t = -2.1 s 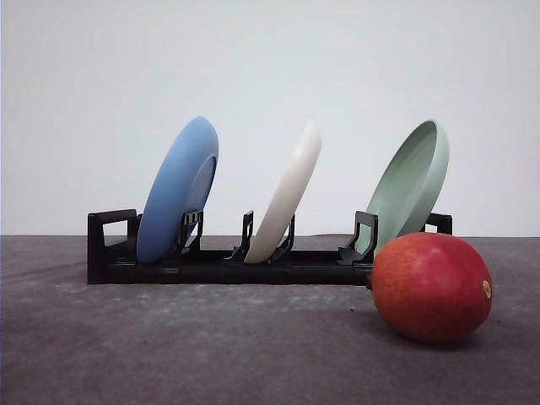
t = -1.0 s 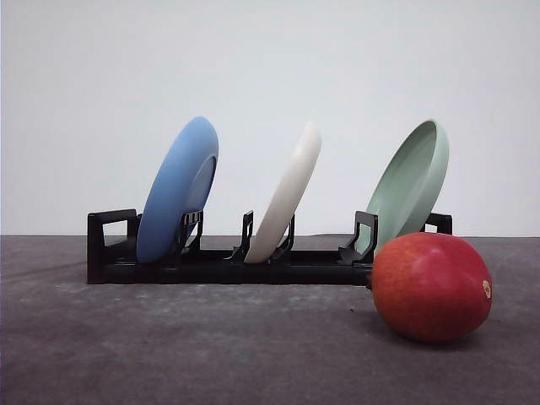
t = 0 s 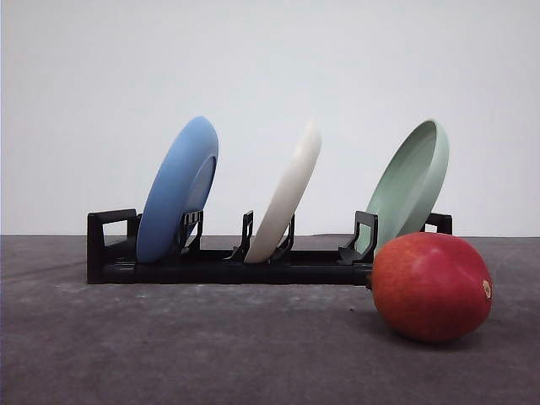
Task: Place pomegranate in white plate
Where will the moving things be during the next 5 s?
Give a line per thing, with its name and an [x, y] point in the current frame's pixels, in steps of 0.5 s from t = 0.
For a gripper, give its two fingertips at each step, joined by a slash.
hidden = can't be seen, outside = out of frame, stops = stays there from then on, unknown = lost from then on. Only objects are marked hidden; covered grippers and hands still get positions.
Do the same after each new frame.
white plate: [283, 192] [283, 192] [283, 192] [283, 192] [283, 192] [283, 192] [283, 192] [280, 169] [275, 124] [255, 94] [224, 80]
left gripper: outside [20, 62]/[0, 88] [90, 11]/[52, 40] [211, 58]/[170, 71] [289, 105]/[242, 112] [329, 148]/[282, 148] [322, 181]/[283, 176] [310, 146]/[286, 141] [302, 79]/[278, 77] outside outside

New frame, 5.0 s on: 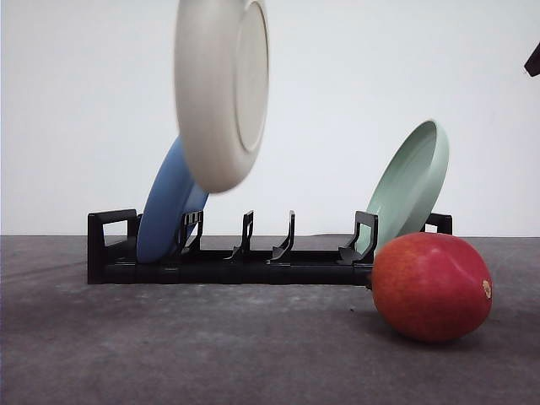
white plate: [222, 79] [186, 148] [207, 246] [237, 276] [232, 303] [226, 315] stops
left gripper: outside [234, 90]/[211, 84] [210, 275]/[202, 255] [226, 313]/[222, 287] [212, 348]/[221, 291] [177, 279]/[170, 233] [134, 137]/[86, 144] [55, 79]/[8, 96] [16, 95]/[1, 113] [8, 97]/[0, 116] [8, 97]/[0, 116]
right gripper: [528, 72]/[538, 98] [528, 72]/[538, 98] [528, 72]/[538, 98] [528, 72]/[538, 98] [528, 72]/[538, 98] [528, 72]/[538, 98] [528, 72]/[538, 98] [514, 86]/[536, 112] [477, 123]/[526, 149] [424, 201]/[493, 210] [382, 278]/[465, 268]

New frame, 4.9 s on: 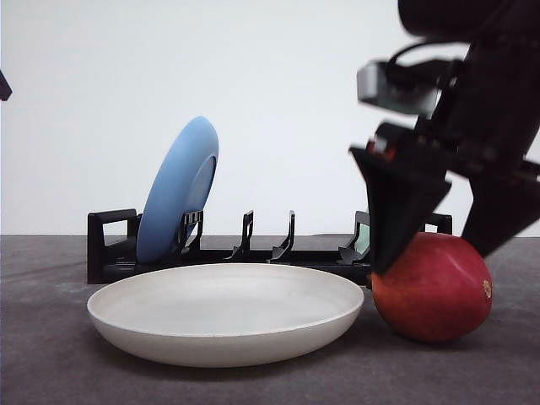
red pomegranate: [431, 287] [443, 285] [375, 167] [258, 215] [236, 258] [238, 269] [233, 274] stops
left gripper: [8, 97]/[0, 116] [8, 96]/[0, 116] [8, 96]/[0, 116] [8, 96]/[0, 116] [10, 94]/[0, 113] [13, 89]/[0, 109] [15, 88]/[0, 107] [15, 87]/[0, 106] [15, 87]/[0, 106] [15, 87]/[0, 106] outside
right gripper: [377, 272]/[462, 263] [399, 302]/[477, 285] [332, 172]/[419, 173] [216, 224]/[301, 221] [193, 271]/[281, 258] [194, 283]/[282, 265] [187, 277]/[275, 265] [199, 201]/[275, 215] [330, 154]/[392, 176] [450, 164]/[514, 184] [484, 174]/[538, 193]

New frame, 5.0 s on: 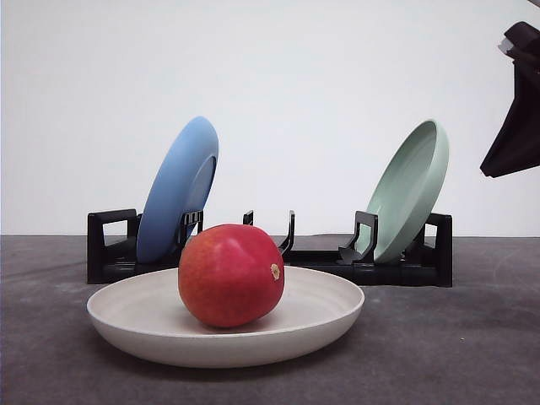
right gripper: [484, 174]/[538, 193] [485, 174]/[538, 193] [484, 172]/[538, 191] [483, 171]/[538, 190] [483, 170]/[538, 189] [538, 139]/[538, 160] outside outside outside outside outside

